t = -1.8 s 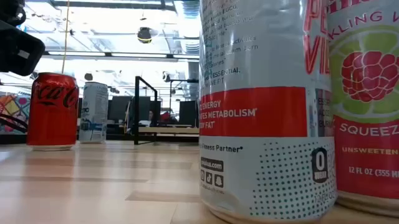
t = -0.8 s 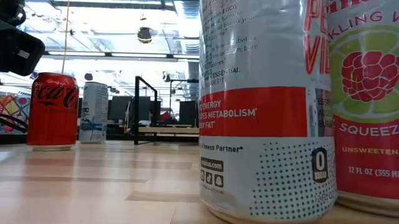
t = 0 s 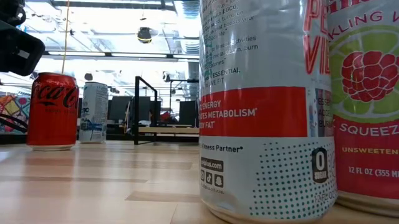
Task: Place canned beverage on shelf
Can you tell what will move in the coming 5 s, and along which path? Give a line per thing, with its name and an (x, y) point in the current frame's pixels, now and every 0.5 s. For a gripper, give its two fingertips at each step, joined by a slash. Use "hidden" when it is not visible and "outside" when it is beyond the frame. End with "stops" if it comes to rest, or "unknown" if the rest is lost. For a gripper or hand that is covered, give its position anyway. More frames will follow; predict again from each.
robot's left gripper: outside outside outside outside (95, 4)/outside (105, 27)/(96, 5) (89, 51)/(76, 33) (128, 52)/(114, 43) (126, 57)/(107, 47) (75, 68)/(53, 57) (73, 87)/(48, 83)
robot's right gripper: outside outside outside (375, 8)/(368, 11) outside (284, 7)/(282, 9) (254, 8)/(253, 10) (255, 6)/(254, 8) (257, 13)/(255, 15) (258, 13)/(253, 20) (259, 16)/(254, 25)

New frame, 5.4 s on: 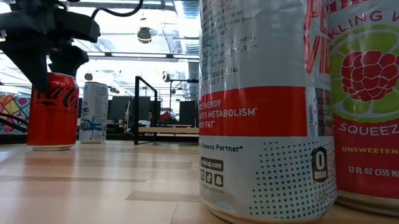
red Coca-Cola can: (53, 111) (89, 84) (133, 79) (183, 88) (176, 98) (175, 103) (175, 105) stops
robot's left gripper: (73, 95)/(49, 92) (84, 85)/(67, 76) (177, 44)/(167, 37) (184, 79)/(181, 78) (177, 89)/(176, 87) (178, 95)/(176, 94) (177, 95)/(175, 93) (176, 92)/(173, 91) (182, 58)/(184, 55) (165, 19)/(166, 11) (142, 25)/(140, 17)
robot's right gripper: (259, 15)/(254, 25) (260, 17)/(255, 27) (260, 18)/(255, 29) (260, 18)/(255, 29) (260, 19)/(255, 29) (259, 19)/(255, 30) (259, 19)/(255, 30) (259, 19)/(255, 30) (254, 14)/(251, 26) (233, 9)/(234, 23) (191, 39)/(199, 46)

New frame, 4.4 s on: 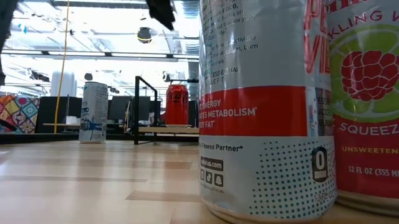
red Coca-Cola can: (177, 106) (177, 106) (177, 106) (177, 106) (176, 106) (173, 106) (168, 106) stops
robot's left gripper: (171, 27)/(172, 20) (147, 15)/(145, 5) (140, 41)/(138, 35) (139, 42)/(135, 33) (139, 41)/(135, 33) (139, 42)/(135, 33) (139, 43)/(136, 35) (139, 44)/(136, 38) (139, 43)/(139, 41) (141, 45)/(142, 43) (147, 60)/(150, 61)
robot's right gripper: (240, 5)/(241, 19) (199, 28)/(205, 37) (179, 74)/(187, 78) (189, 80)/(189, 80) (184, 101)/(184, 101) (182, 97)/(182, 97) (177, 99)/(177, 99) (171, 92)/(171, 92) (166, 81)/(166, 81) (167, 78)/(167, 79) (164, 78)/(164, 78)

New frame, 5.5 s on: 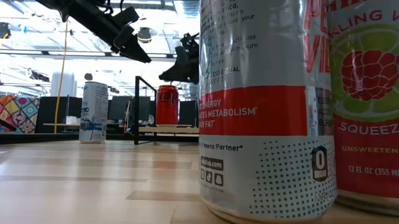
robot's left gripper: (147, 61)/(150, 62) (147, 61)/(151, 61) (147, 61)/(151, 61) (147, 61)/(151, 61) (147, 61)/(150, 62) (147, 61)/(150, 62) (147, 61)/(150, 62) (146, 63)/(150, 63) (146, 63)/(150, 63) (159, 62)/(162, 62) (175, 76)/(175, 75)
robot's right gripper: (160, 80)/(160, 80) (163, 82)/(163, 82) (165, 84)/(165, 84) (157, 80)/(157, 80) (159, 93)/(159, 93) (167, 95)/(167, 95) (169, 93)/(169, 93) (176, 94)/(176, 94) (176, 90)/(176, 90) (191, 72)/(191, 72) (229, 57)/(230, 57)

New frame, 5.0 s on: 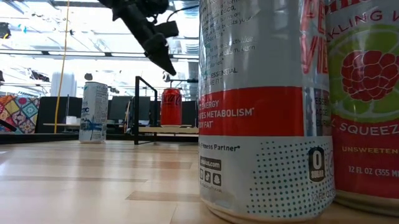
robot's left gripper: (175, 76)/(175, 75) (175, 97)/(175, 97) (171, 99)/(171, 99) (172, 98)/(172, 98) (171, 99)/(171, 99) (174, 95)/(174, 95) (168, 45)/(168, 45) (154, 31)/(154, 31) (181, 12)/(176, 9) (230, 44)/(220, 36) (233, 63)/(223, 58)
robot's right gripper: (229, 57)/(230, 57) (231, 57)/(231, 57) (231, 57)/(231, 58) (231, 58)/(231, 58) (230, 58)/(230, 58) (228, 58)/(228, 58) (227, 59)/(227, 60) (239, 43)/(239, 43) (245, 37)/(245, 37) (262, 31)/(261, 32) (258, 38)/(258, 39)

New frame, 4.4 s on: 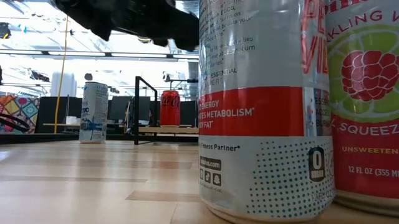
pale silver beverage can: hidden hidden hidden hidden (213, 76) (210, 92) (207, 108) stops
robot's left gripper: (224, 39)/(213, 32) (233, 57)/(223, 48) (238, 86)/(228, 83) (233, 93)/(224, 92) (225, 55)/(217, 50) (203, 76)/(206, 77) (211, 91)/(214, 92) (209, 92)/(213, 93) (208, 93)/(212, 94) (196, 69)/(201, 69) (158, 53)/(159, 48)
robot's right gripper: (260, 33)/(260, 33) (260, 36)/(260, 37) (255, 42)/(254, 42) (254, 43)/(254, 43) (254, 42)/(254, 43) (249, 42)/(249, 42) (250, 43)/(250, 43) (250, 43)/(250, 43) (250, 43)/(250, 43) (241, 45)/(241, 45) (225, 50)/(226, 51)

